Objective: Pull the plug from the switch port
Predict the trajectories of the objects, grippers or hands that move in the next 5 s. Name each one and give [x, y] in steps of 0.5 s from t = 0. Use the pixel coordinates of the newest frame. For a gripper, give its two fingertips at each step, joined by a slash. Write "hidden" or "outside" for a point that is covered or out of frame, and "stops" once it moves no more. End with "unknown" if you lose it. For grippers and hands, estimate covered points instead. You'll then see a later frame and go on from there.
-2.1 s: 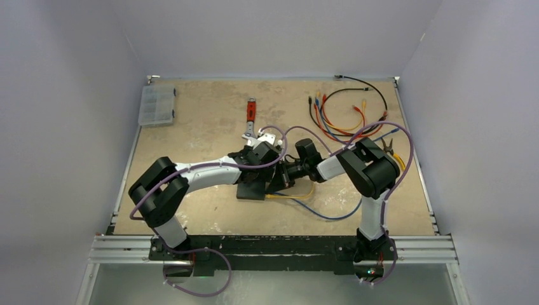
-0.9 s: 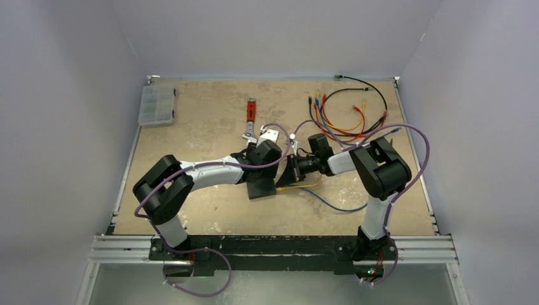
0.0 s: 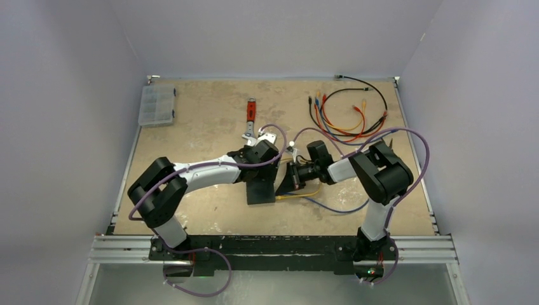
black network switch: [260, 183] [253, 187] stops
blue ethernet cable: [334, 211] [329, 218] [327, 220] [327, 220] [327, 220] [330, 217] [333, 212] [334, 211] [332, 213] [328, 217] [321, 227]
yellow ethernet cable: [305, 180] [301, 186] [300, 188] [300, 188] [300, 188] [301, 185] [303, 181] [303, 180] [302, 181] [300, 184] [298, 190]
robot's left gripper: [251, 169]/[271, 175] [246, 180]/[267, 186] [246, 182]/[266, 188] [247, 186]/[269, 192] [246, 182]/[265, 188] [250, 180]/[263, 184] [255, 176]/[267, 180] [244, 176]/[269, 180] [226, 186]/[251, 186] [241, 188]/[263, 186] [249, 175]/[270, 176]
robot's right gripper: [276, 193]/[276, 193] [267, 200]/[267, 200] [266, 200]/[266, 200] [266, 200]/[266, 200] [266, 200]/[266, 200] [268, 196]/[268, 196] [275, 189]/[275, 189] [276, 189]/[277, 189] [271, 196]/[271, 196] [270, 199]/[270, 199] [265, 202]/[265, 202]

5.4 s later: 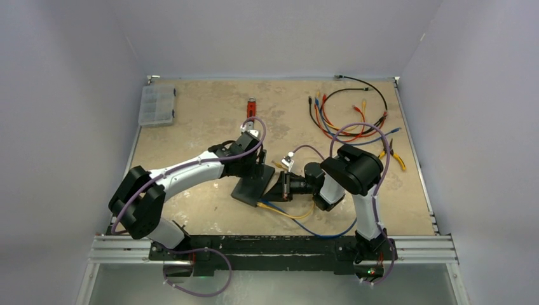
blue ethernet cable: [317, 234] [318, 234] [320, 234] [320, 234] [319, 234] [319, 234] [319, 234] [321, 233] [327, 229] stops
yellow ethernet cable: [296, 195] [297, 194] [297, 192] [297, 192] [297, 192] [297, 192] [297, 192] [298, 191] [302, 188] stops
robot's left gripper: [242, 173]/[261, 176] [248, 180]/[267, 185] [241, 179]/[261, 183] [239, 181]/[259, 183] [242, 179]/[260, 180] [243, 178]/[261, 180] [250, 178]/[269, 183] [248, 174]/[266, 179] [250, 171]/[266, 174] [251, 169]/[266, 172] [252, 173]/[273, 177]
robot's right gripper: [262, 198]/[262, 198] [262, 194]/[262, 194] [262, 193]/[269, 192] [265, 198]/[268, 198] [261, 195]/[263, 196] [262, 196]/[262, 197] [262, 196]/[263, 196] [264, 195]/[265, 195] [272, 192]/[273, 192] [279, 190]/[279, 190] [279, 192]/[279, 192]

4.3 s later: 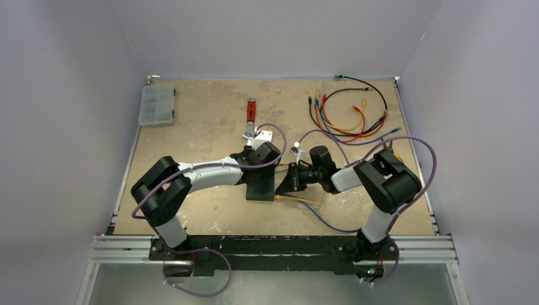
robot's left gripper: [251, 170]/[266, 173] [250, 168]/[269, 172] [253, 176]/[273, 182] [255, 180]/[275, 188] [254, 180]/[275, 188] [256, 180]/[272, 186] [253, 177]/[265, 182] [248, 178]/[268, 186] [240, 170]/[261, 172] [224, 167]/[243, 166] [222, 168]/[242, 167]
robot's right gripper: [276, 190]/[277, 190] [280, 190]/[280, 190] [274, 197]/[274, 197] [272, 196]/[273, 196] [273, 196]/[273, 196] [273, 195]/[273, 195] [277, 189]/[277, 189] [277, 181]/[282, 180] [280, 177]/[290, 173] [289, 190]/[300, 188] [298, 207]/[302, 206]

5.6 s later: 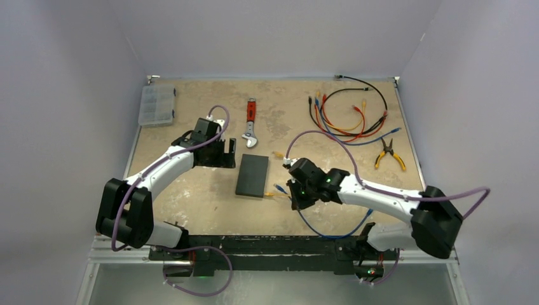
blue ethernet cable: [323, 235] [312, 237] [310, 238] [297, 232] [298, 157] [329, 126] [330, 128] [331, 131] stops
yellow ethernet cable: [300, 180] [294, 187] [291, 190] [291, 190] [291, 190] [291, 190] [291, 190] [291, 190] [291, 190] [292, 189] [296, 189]
robot's left gripper: [214, 164]/[235, 165] [212, 164]/[233, 165] [211, 164]/[232, 165] [211, 164]/[232, 165] [206, 161]/[228, 163] [205, 161]/[227, 162] [205, 161]/[227, 163] [206, 162]/[228, 163] [207, 162]/[229, 164] [222, 177]/[240, 176] [241, 178]/[254, 177]
robot's right gripper: [293, 207]/[294, 207] [287, 216]/[287, 216] [292, 226]/[292, 226] [265, 218]/[265, 218] [291, 132]/[291, 132] [333, 94]/[333, 94] [327, 95]/[327, 95] [317, 94]/[334, 95] [280, 141]/[295, 136] [269, 183]/[278, 180] [261, 188]/[267, 187]

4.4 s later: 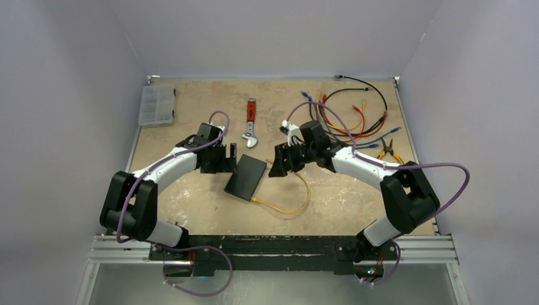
yellow ethernet cable: [291, 190] [295, 189] [299, 183] [299, 178] stops
robot's left gripper: [217, 171]/[237, 171] [235, 178]/[248, 176] [240, 175]/[254, 174] [231, 178]/[247, 177] [234, 185]/[248, 184] [238, 185]/[249, 184] [238, 186]/[249, 184] [238, 186]/[249, 184] [229, 181]/[246, 181] [240, 170]/[258, 172] [247, 173]/[266, 179]
robot's right gripper: [269, 174]/[281, 169] [263, 189]/[270, 188] [257, 180]/[264, 179] [265, 185]/[273, 183] [269, 190]/[274, 189] [266, 192]/[268, 191] stops

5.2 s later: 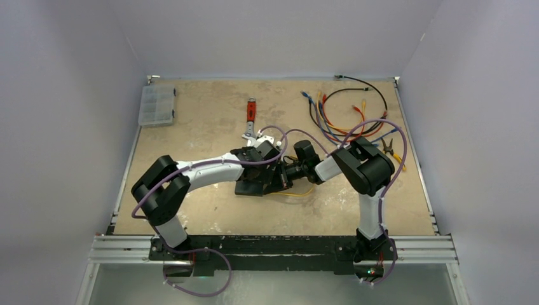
yellow ethernet cable: [299, 177] [299, 177] [302, 177] [301, 178] [300, 179] [300, 180] [298, 174] [302, 151] [327, 131] [343, 130] [341, 128]
robot's left gripper: [246, 172]/[265, 178] [246, 172]/[263, 178] [241, 171]/[257, 176] [244, 172]/[264, 178] [230, 166]/[249, 165] [222, 164]/[240, 161] [208, 161]/[229, 161] stops
robot's right gripper: [264, 193]/[264, 193] [265, 192]/[265, 192] [273, 191]/[274, 191] [275, 176]/[282, 174] [280, 189]/[287, 186] [282, 192]/[283, 191] [274, 182]/[274, 182] [278, 141]/[279, 141] [313, 108]/[313, 108] [331, 104]/[331, 104] [326, 99]/[326, 99]

